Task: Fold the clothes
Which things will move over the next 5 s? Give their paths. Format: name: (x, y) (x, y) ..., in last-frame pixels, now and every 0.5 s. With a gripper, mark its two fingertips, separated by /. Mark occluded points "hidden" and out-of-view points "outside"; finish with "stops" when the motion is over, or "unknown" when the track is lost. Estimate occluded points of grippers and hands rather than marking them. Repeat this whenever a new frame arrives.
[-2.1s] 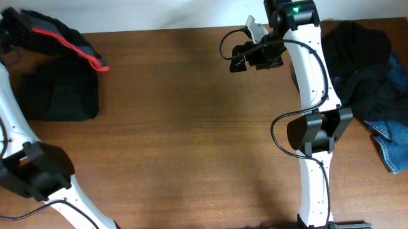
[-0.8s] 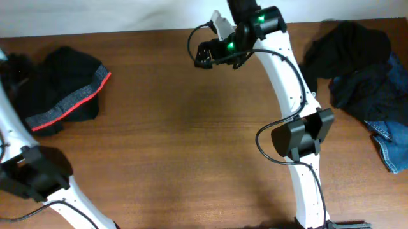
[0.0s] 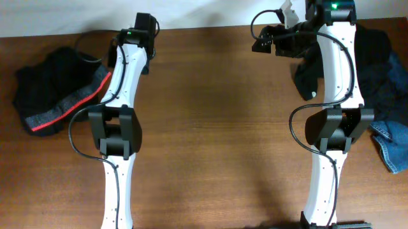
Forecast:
black shorts with red waistband: (59, 90) (59, 90) (59, 90) (55, 90) (51, 89) (47, 88) (43, 93) (38, 96) (40, 96) stops
robot's left gripper: (110, 64)/(133, 66) (95, 73)/(117, 75) (92, 75)/(106, 76) (108, 81)/(108, 81) (101, 55)/(101, 55) (56, 67)/(56, 67) (19, 87)/(19, 87) outside/(7, 98) (28, 75)/(28, 75) (55, 77)/(55, 77) (62, 82)/(62, 82)

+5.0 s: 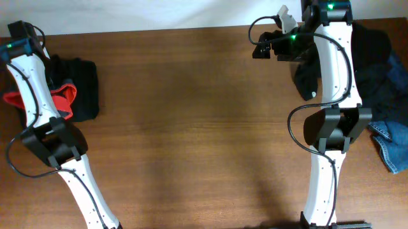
robot's left gripper: (62, 82)/(62, 82) (27, 73)/(27, 73) (45, 91)/(45, 91) (42, 87)/(42, 87) (40, 51)/(58, 40) (89, 40)/(122, 28) (123, 43)/(156, 31) (114, 46)/(143, 29) stops
robot's right gripper: (253, 56)/(277, 58) (253, 56)/(277, 58) (253, 56)/(277, 58) (253, 56)/(277, 58) (257, 56)/(282, 58) (258, 56)/(283, 58) (252, 56)/(278, 55) (270, 124)/(303, 112) (291, 130)/(331, 114) (278, 140)/(313, 126) (279, 140)/(313, 131)

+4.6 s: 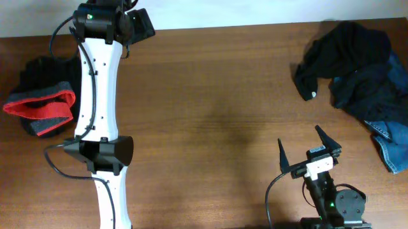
robot's left gripper: (114, 46)/(143, 29) (114, 46)/(143, 29) (114, 46)/(143, 29) (114, 46)/(143, 29) (114, 46)/(144, 29) (145, 29)/(178, 22) (112, 86)/(144, 79) (100, 140)/(130, 133) (100, 150)/(130, 143) stops

